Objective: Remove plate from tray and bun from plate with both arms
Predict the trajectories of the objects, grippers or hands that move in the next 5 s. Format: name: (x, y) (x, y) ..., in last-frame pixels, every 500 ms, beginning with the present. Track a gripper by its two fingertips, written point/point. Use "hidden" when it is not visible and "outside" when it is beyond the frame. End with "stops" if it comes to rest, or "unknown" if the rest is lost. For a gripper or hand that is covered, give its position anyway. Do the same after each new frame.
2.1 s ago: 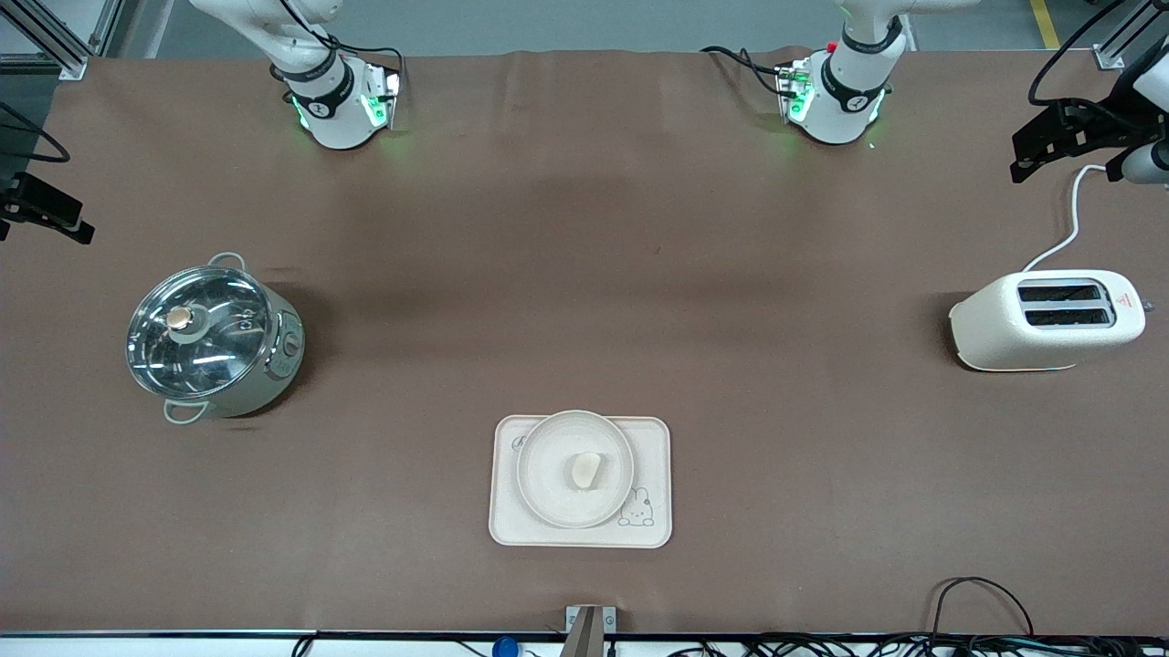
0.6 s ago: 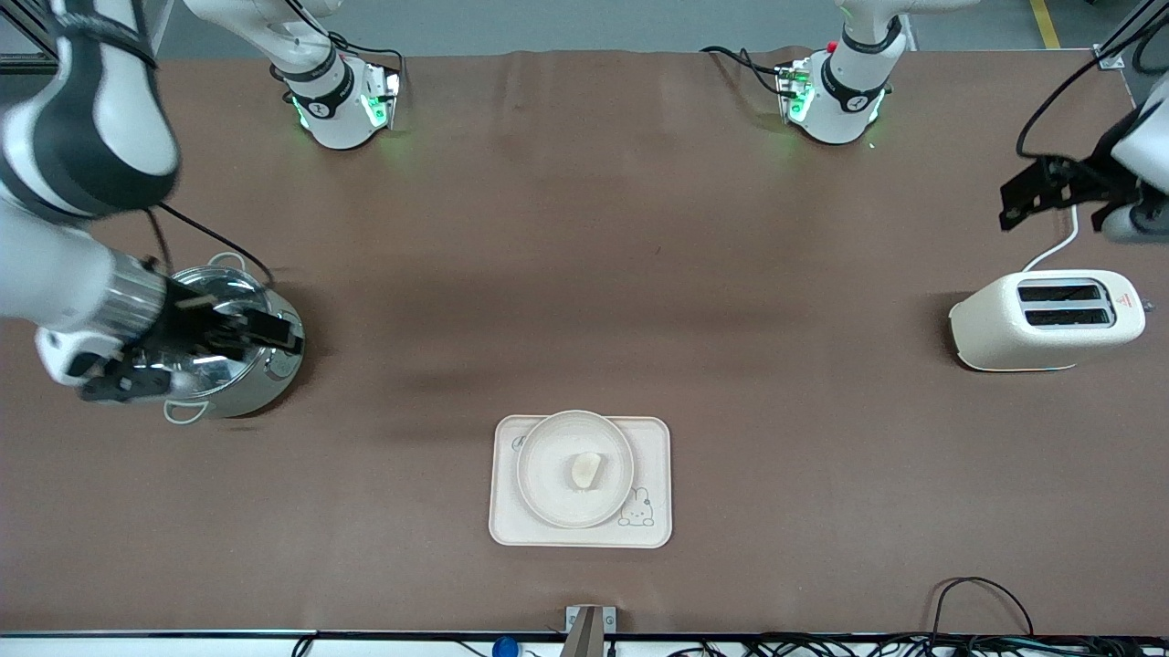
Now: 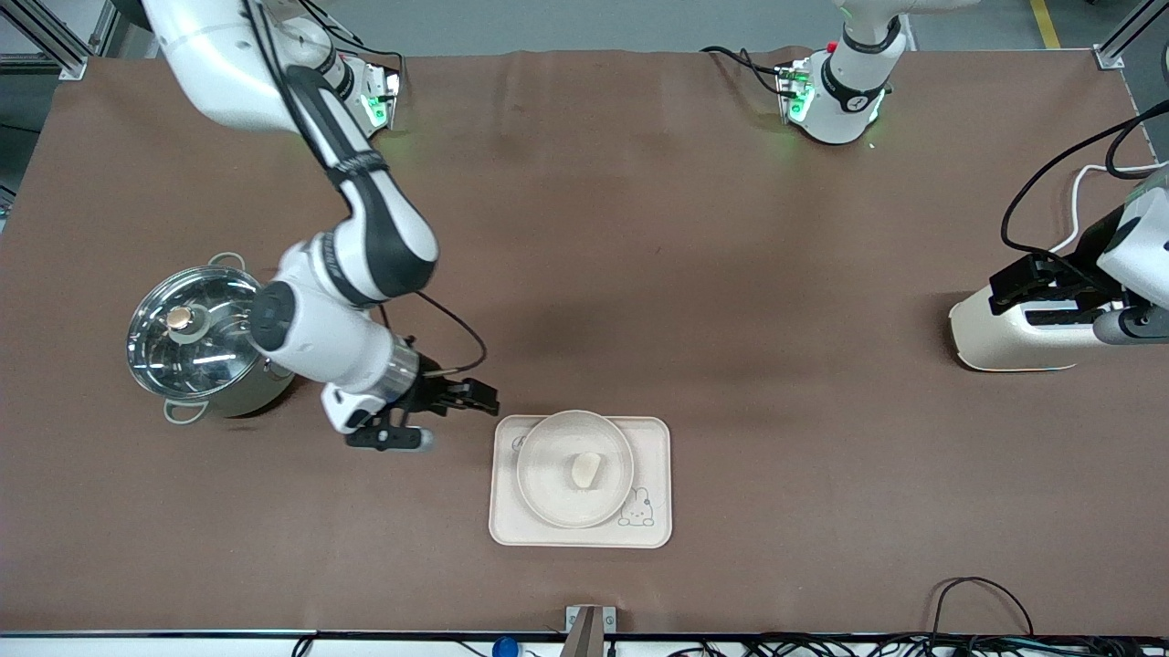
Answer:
round cream plate: (575, 469) (575, 469) (575, 469) (575, 469) (576, 470) (576, 472) (577, 475) (578, 467) (583, 430) (586, 396) (586, 381)
small pale bun: (586, 469) (586, 469) (586, 469) (586, 469) (587, 470) (587, 473) (588, 476) (589, 469) (593, 432) (597, 398) (597, 383)
robot's left gripper: (994, 309)/(1074, 306) (994, 310)/(1073, 307) (984, 316)/(1062, 314) (971, 322)/(1049, 322) (966, 326)/(1044, 326) (938, 348)/(1015, 351) (878, 351)/(951, 355) (857, 372)/(928, 377) (841, 372)/(912, 378) (827, 368)/(896, 375) (730, 339)/(792, 337)
robot's right gripper: (446, 410)/(494, 409) (490, 420)/(535, 423) (493, 439)/(535, 448) (503, 454)/(537, 462) (515, 461)/(533, 464) (515, 466)/(526, 467) (520, 469)/(522, 469) (524, 475)/(526, 475) (546, 456)/(548, 457) (527, 393)/(529, 393) (527, 363)/(529, 363)

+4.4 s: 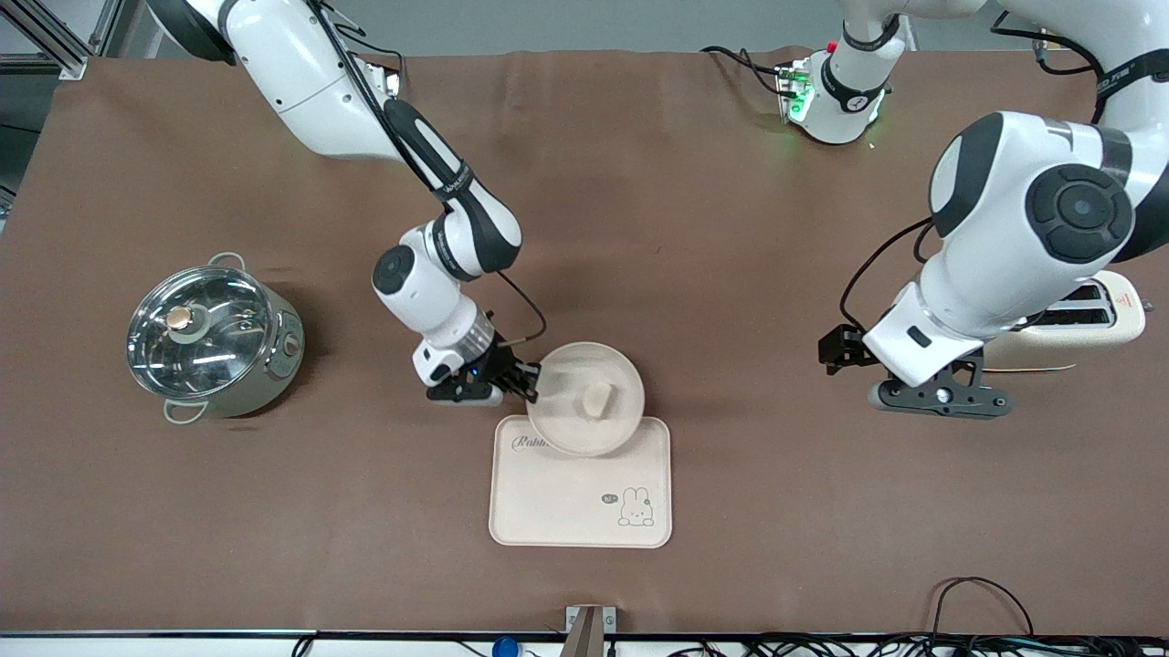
round cream plate: (586, 398) (586, 382) (585, 367) (584, 354) stops
small pale bun: (597, 400) (597, 384) (596, 369) (595, 356) hidden hidden hidden hidden (807, 400) (838, 401) (836, 417)
robot's left gripper: (831, 370)/(901, 376) (740, 341)/(804, 339) (652, 326)/(707, 315) (600, 344)/(647, 330) (573, 356)/(616, 346) (581, 355)/(611, 349) (592, 354)/(597, 353) (661, 385)/(665, 384) (806, 409)/(810, 408) (832, 410)/(843, 404) (831, 426)/(873, 404)
robot's right gripper: (533, 400)/(535, 400) (526, 364)/(528, 364) (531, 355)/(539, 354) (510, 356)/(549, 353) (394, 376)/(439, 371) (198, 381)/(260, 374) (96, 352)/(169, 341) (99, 281)/(170, 283) (66, 245)/(143, 250) (59, 257)/(136, 262) (72, 272)/(143, 279)

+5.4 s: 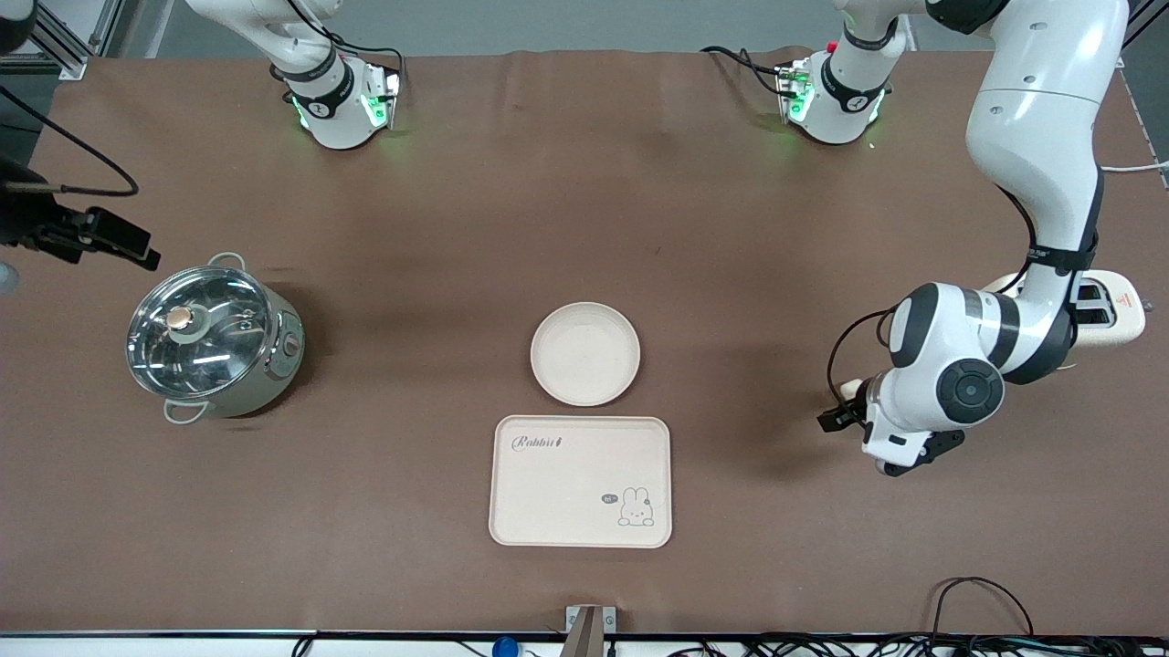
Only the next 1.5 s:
robot's left gripper: (829, 417)/(873, 394) (854, 414)/(903, 388) (986, 328)/(1063, 307) (1015, 215)/(1101, 213)
robot's right gripper: (81, 255)/(152, 261) (72, 258)/(138, 264) (40, 276)/(106, 286) (12, 236)/(82, 246)

